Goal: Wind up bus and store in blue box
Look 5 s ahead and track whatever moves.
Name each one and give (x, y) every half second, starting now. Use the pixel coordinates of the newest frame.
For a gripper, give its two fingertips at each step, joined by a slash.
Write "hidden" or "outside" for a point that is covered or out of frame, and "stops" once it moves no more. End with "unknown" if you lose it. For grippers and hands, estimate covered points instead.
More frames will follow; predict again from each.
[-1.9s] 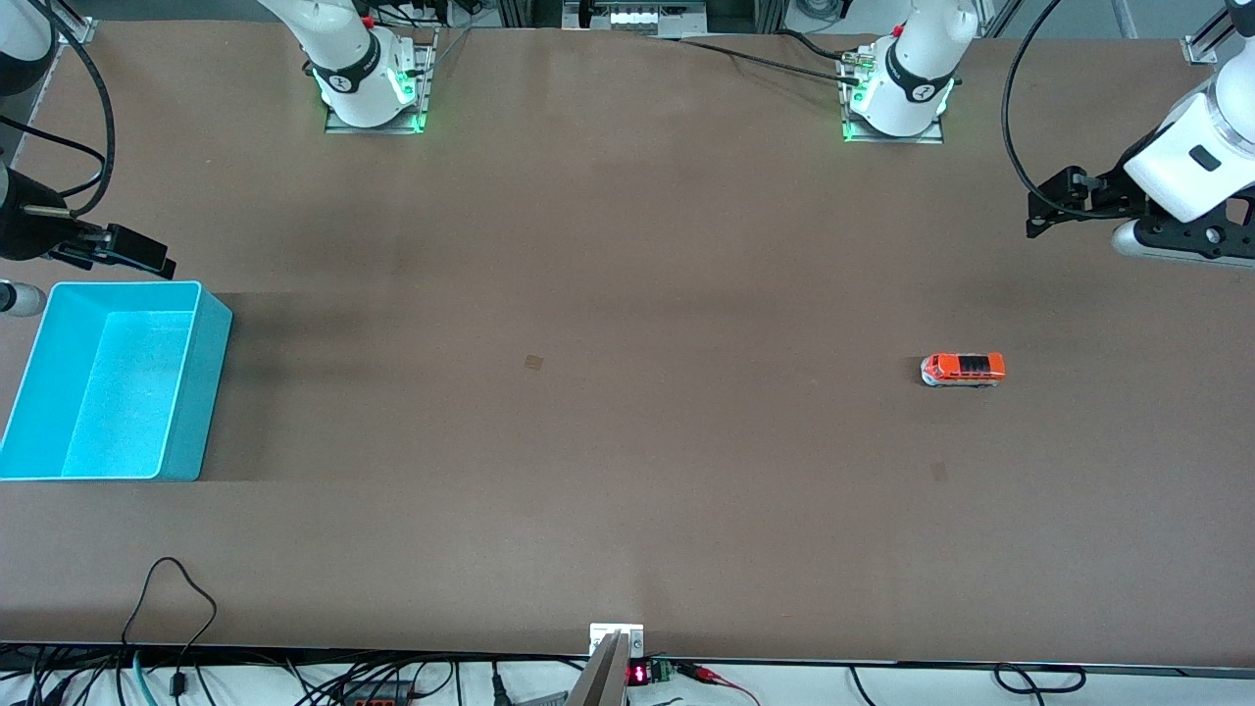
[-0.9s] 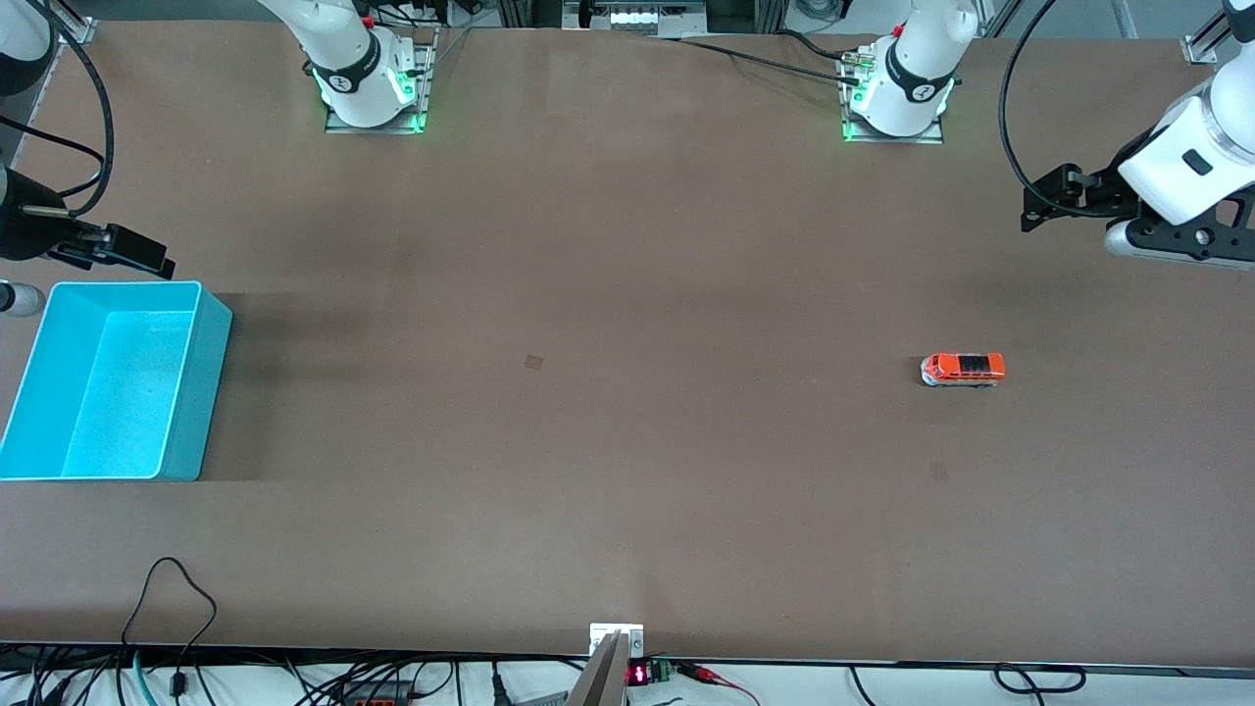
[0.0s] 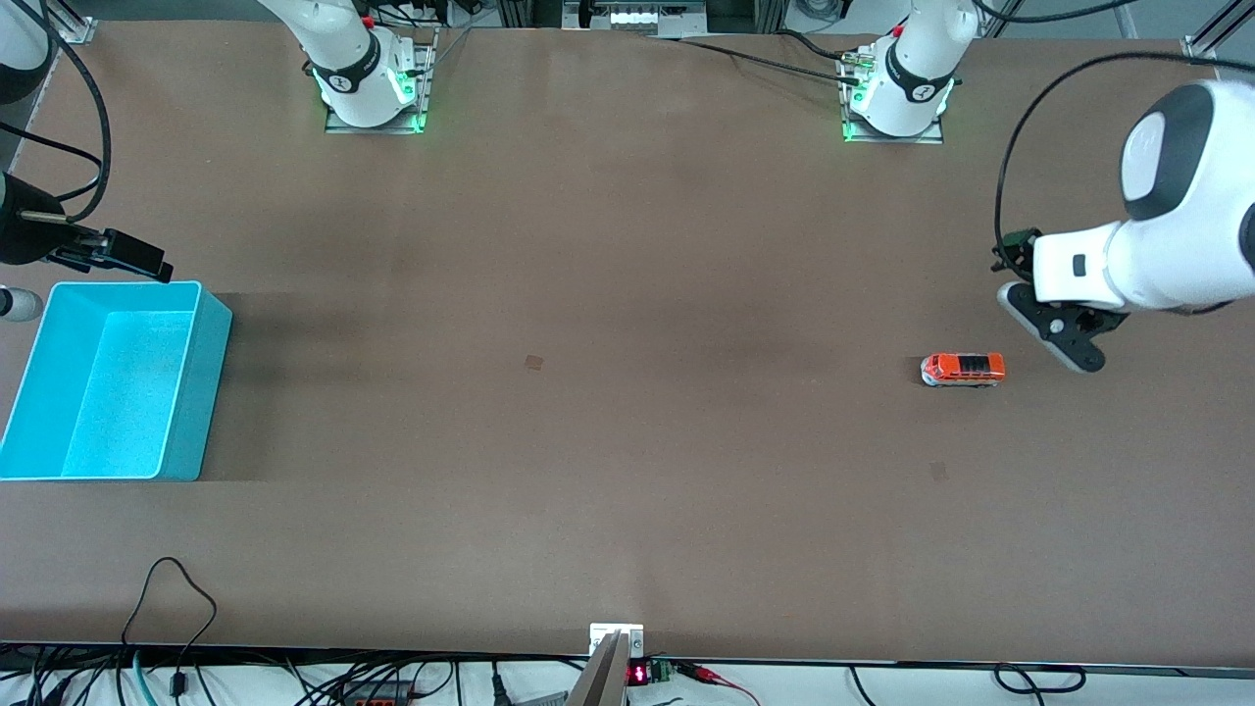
orange toy bus: (963, 369) (963, 369) (963, 369) (963, 369) (963, 369) (963, 369) (1001, 369) (1045, 369) (1061, 369) (1066, 369) (1051, 369)
robot's left gripper: (1000, 265)/(1049, 310) (992, 316)/(1017, 371) (981, 344)/(991, 395) (968, 340)/(977, 390) (961, 351)/(965, 377) (961, 351)/(965, 377) (999, 354)/(1004, 379) (1053, 354)/(1059, 379) (1063, 355)/(1068, 380) stops

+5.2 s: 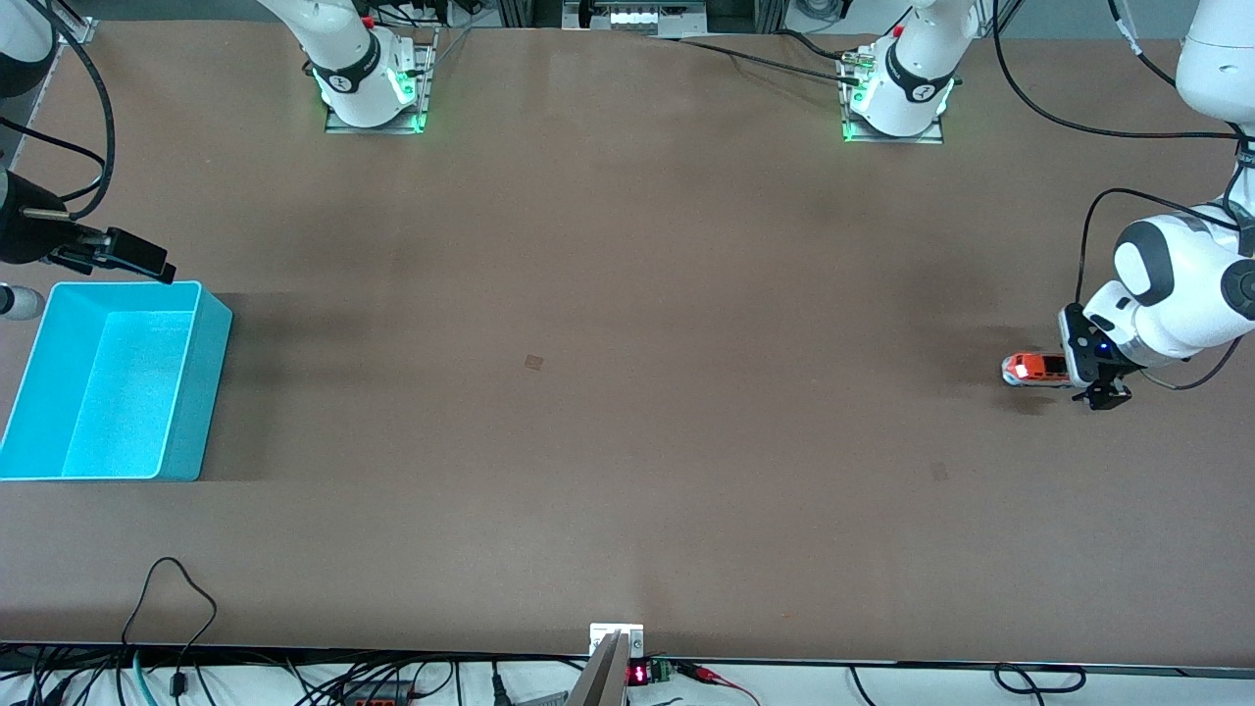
orange toy bus: (1045, 369) (947, 366) (800, 363) (597, 358) (396, 355) (271, 353) (257, 353) stops
robot's left gripper: (1067, 349)/(1077, 395) (1067, 342)/(1081, 391) (1069, 323)/(1093, 373) (1065, 298)/(1101, 345) (1109, 240)/(1162, 283) (1084, 230)/(1152, 258) (1065, 248)/(1145, 252) (1049, 243)/(1127, 249) stops
robot's right gripper: (95, 268)/(168, 277) (95, 268)/(168, 277) (95, 268)/(168, 277) (95, 268)/(168, 277) (95, 268)/(168, 277) (95, 268)/(168, 277) (107, 271)/(179, 279) (173, 295)/(240, 297) (191, 323)/(242, 291) (214, 357)/(245, 308) (232, 369)/(253, 319)

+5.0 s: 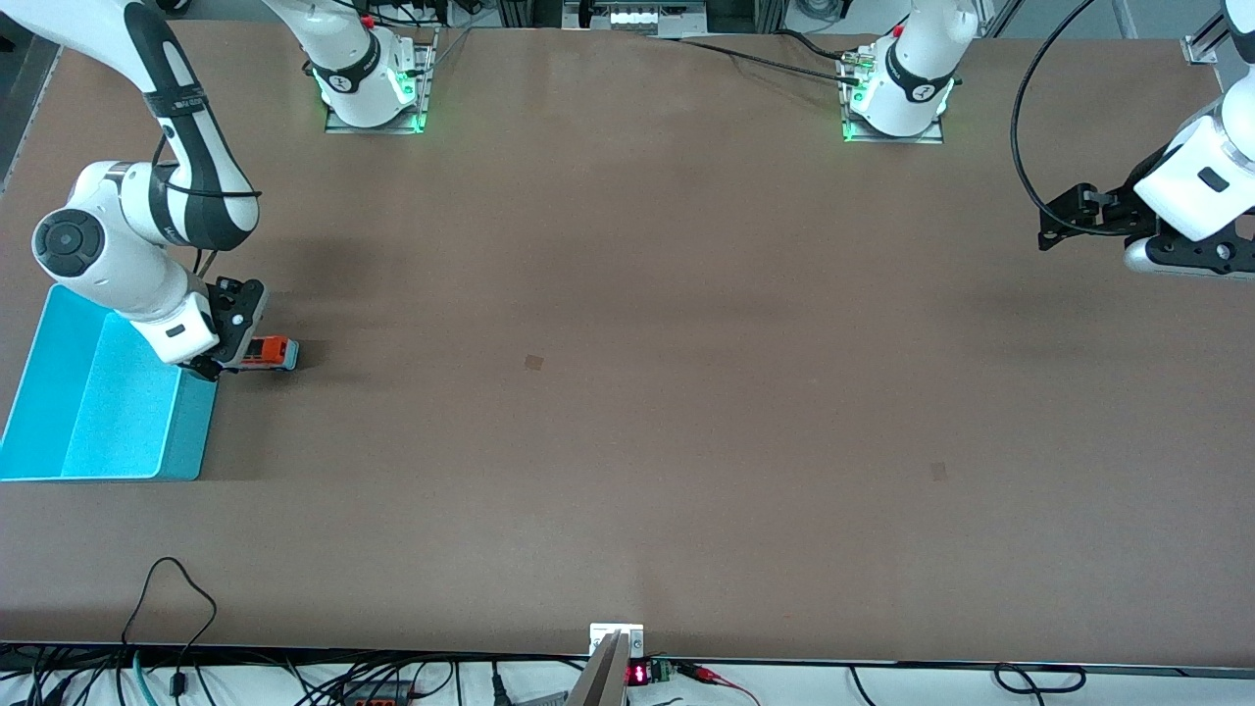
orange toy bus: (257, 353) (257, 353) (257, 353) (257, 353) (259, 355) (269, 365) (231, 388) (180, 377) (127, 354) (113, 346) (124, 346)
robot's right gripper: (232, 369)/(254, 319) (232, 363)/(246, 313) (241, 361)/(252, 313) (254, 372)/(264, 326) (260, 368)/(267, 338) (263, 378)/(275, 352) (238, 402)/(264, 379) (138, 386)/(173, 373) (98, 363)/(134, 357) (102, 349)/(134, 347) (121, 352)/(151, 351)

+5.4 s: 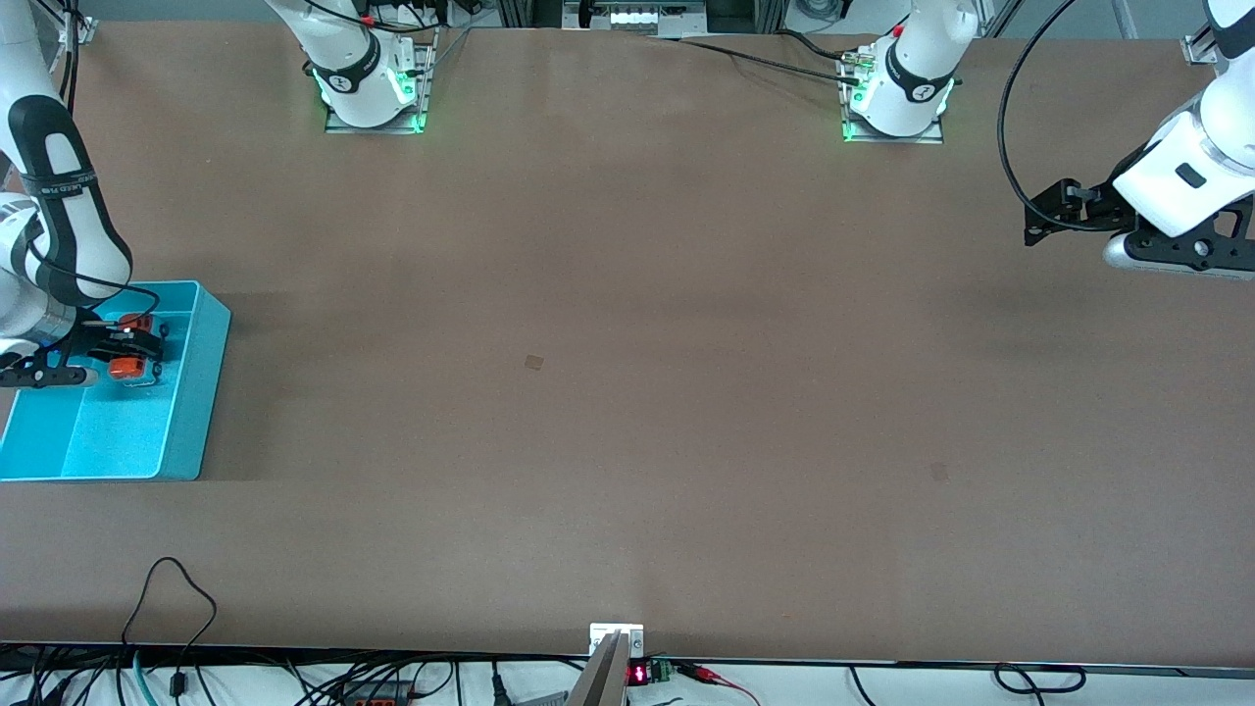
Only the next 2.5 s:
robot's right gripper: (114, 356)/(159, 355) (80, 365)/(137, 363) (56, 326)/(122, 323) (37, 243)/(118, 241) (55, 224)/(136, 220) (59, 215)/(139, 212)

